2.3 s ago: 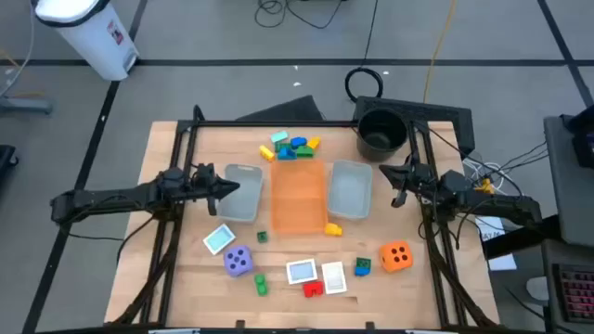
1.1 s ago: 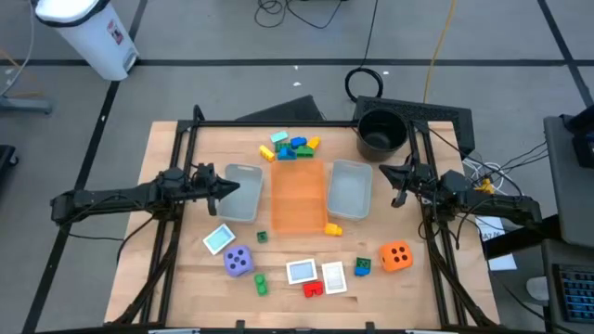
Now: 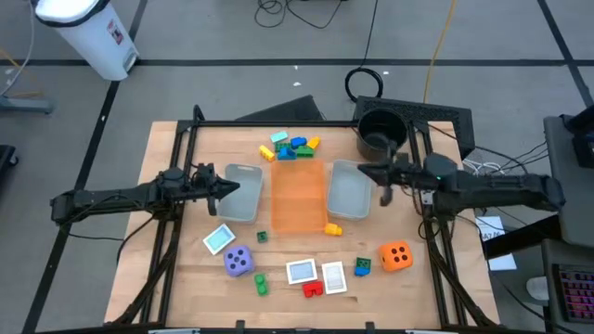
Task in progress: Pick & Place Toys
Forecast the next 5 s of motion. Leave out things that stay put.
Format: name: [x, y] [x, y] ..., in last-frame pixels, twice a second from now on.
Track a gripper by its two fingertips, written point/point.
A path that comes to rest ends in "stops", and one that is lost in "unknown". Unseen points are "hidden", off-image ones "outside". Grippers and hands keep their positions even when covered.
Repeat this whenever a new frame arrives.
robot's left gripper: [241, 186]/[241, 187] [240, 181]/[240, 182] [230, 165]/[230, 165] [241, 155]/[242, 157] [257, 129]/[266, 140] [268, 125]/[270, 139] [267, 135]/[265, 147] [273, 141]/[270, 152] [269, 149]/[267, 158] stops
robot's right gripper: [355, 165]/[355, 165] [322, 157]/[322, 157] [320, 153]/[320, 153] [310, 140]/[310, 139] [303, 147]/[306, 140] [315, 129]/[316, 121] [328, 123]/[328, 118] [333, 123]/[333, 119] [334, 129]/[333, 125] stops

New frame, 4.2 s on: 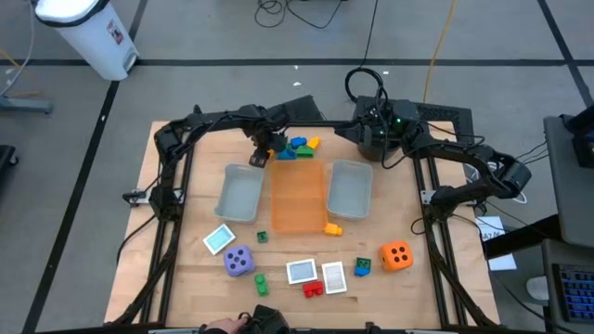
yellow toy brick: [266, 153] [264, 152] [262, 151] [260, 148] [270, 140] [308, 129] [325, 122] [332, 119] [335, 115] [349, 106] [349, 96]
robot's left gripper: [268, 151]/[265, 160] [266, 149]/[264, 158] [266, 151]/[266, 155] [264, 149]/[264, 153] [277, 140]/[278, 143] [314, 123]/[314, 125] [331, 115]/[331, 117] [336, 113]/[336, 116] [341, 108]/[341, 114] [334, 87]/[334, 95] [293, 65]/[288, 73]
robot's right gripper: [335, 131]/[333, 127] [334, 131]/[333, 127] [334, 131]/[333, 127] [334, 131]/[333, 127] [334, 131]/[333, 126] [333, 126]/[331, 121] [329, 123]/[329, 116] [328, 122]/[328, 117] [329, 121]/[329, 117] [344, 107]/[343, 104] [346, 99]/[347, 95]

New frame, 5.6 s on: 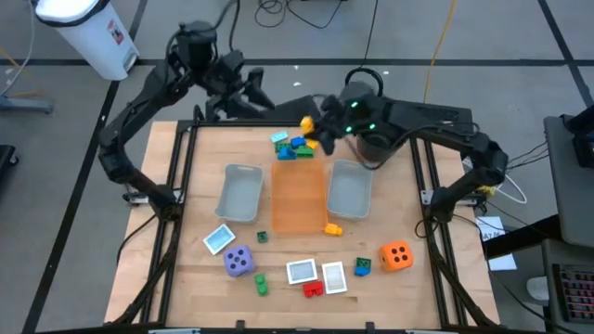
yellow toy brick: [309, 132] [305, 160] [306, 160] [305, 162] [305, 166] [305, 166] [306, 168] [308, 170] stops
robot's left gripper: [273, 112]/[263, 121] [268, 167]/[258, 176] [264, 180]/[255, 186] [268, 185]/[259, 191] [262, 177]/[253, 183] [248, 162]/[238, 169] stops
robot's right gripper: [303, 138]/[305, 132] [300, 172]/[303, 167] [304, 169]/[308, 164] [304, 172]/[307, 167] [303, 174]/[305, 168] [311, 176]/[313, 169] [312, 172]/[312, 165] [313, 178]/[313, 171] [311, 178]/[311, 171] [316, 179]/[316, 172] [316, 178]/[316, 171]

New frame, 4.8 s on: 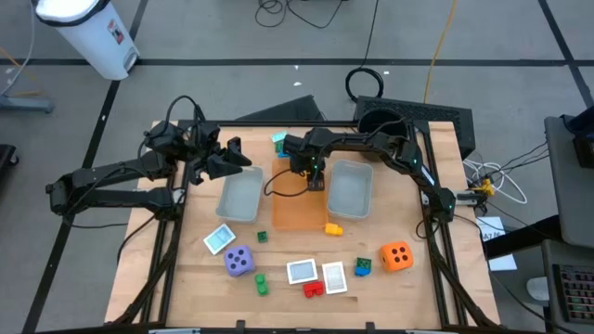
robot's left gripper: [251, 164]/[242, 170] [251, 164]/[242, 170] [251, 164]/[242, 170] [251, 168]/[241, 173] [247, 200]/[244, 206] [225, 215]/[228, 222] [213, 227]/[218, 235] [204, 236]/[209, 245] [200, 241]/[206, 250] [202, 229]/[216, 245] [207, 230]/[220, 249]
robot's right gripper: [316, 179]/[316, 172] [316, 179]/[316, 170] [316, 178]/[316, 168] [286, 160]/[289, 150] [266, 173]/[269, 164] [248, 204]/[250, 193] [258, 202]/[260, 192] [311, 187]/[313, 180] [325, 206]/[324, 198] [326, 215]/[325, 205] [326, 212]/[325, 203]

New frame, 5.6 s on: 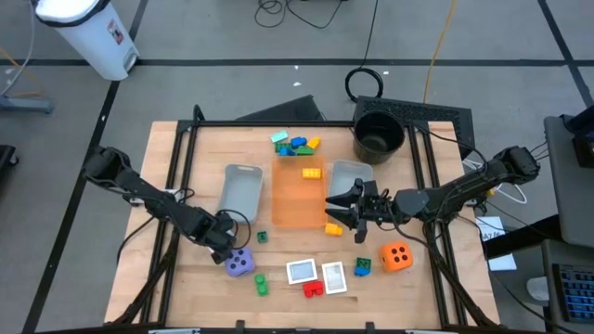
light blue card box: [219, 238] [219, 238] [219, 238] [219, 238] [218, 238] [213, 237] [214, 238] [223, 235] [260, 222] [278, 225] [286, 224]
robot's left gripper: [208, 231]/[221, 250] [209, 230]/[220, 250] [207, 230]/[218, 249] [204, 232]/[217, 251] [204, 234]/[214, 248] [195, 231]/[205, 245] [192, 230]/[203, 242] [216, 243]/[224, 251] [263, 221]/[262, 225] [282, 237]/[275, 237] [295, 236]/[288, 235]
robot's right gripper: [325, 210]/[326, 201] [325, 210]/[326, 201] [325, 210]/[325, 201] [325, 210]/[325, 201] [325, 210]/[325, 201] [325, 208]/[325, 199] [324, 204]/[325, 195] [324, 206]/[324, 196] [320, 211]/[318, 201] [307, 209]/[303, 199] [313, 217]/[307, 207]

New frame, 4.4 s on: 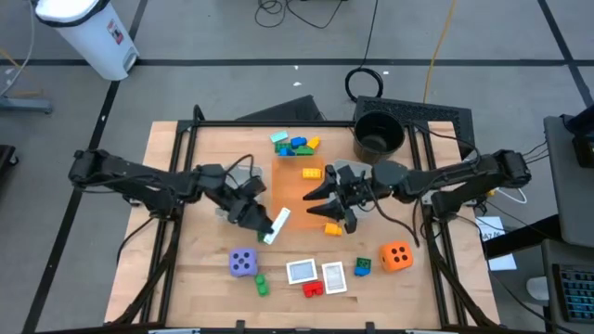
light blue card box: [277, 225] [284, 224] [292, 223] [296, 221] [294, 217] [294, 199] [305, 162] [330, 157] [344, 161] [348, 169] [346, 178]
robot's left gripper: [279, 233]/[274, 234] [292, 238]/[285, 237] [298, 227]/[291, 226] [300, 225]/[292, 223] [303, 190]/[293, 187] [284, 155]/[272, 155] [246, 124]/[233, 131] [248, 133]/[241, 142] [250, 128]/[248, 136] [267, 134]/[267, 142] [281, 147]/[280, 155]
robot's right gripper: [307, 210]/[303, 200] [312, 213]/[306, 203] [313, 219]/[307, 209] [311, 218]/[309, 214] [309, 215]/[307, 211] [307, 193]/[307, 190] [312, 154]/[313, 151] [337, 158]/[339, 155] [353, 158]/[355, 155] [352, 168]/[355, 166] [347, 176]/[349, 174]

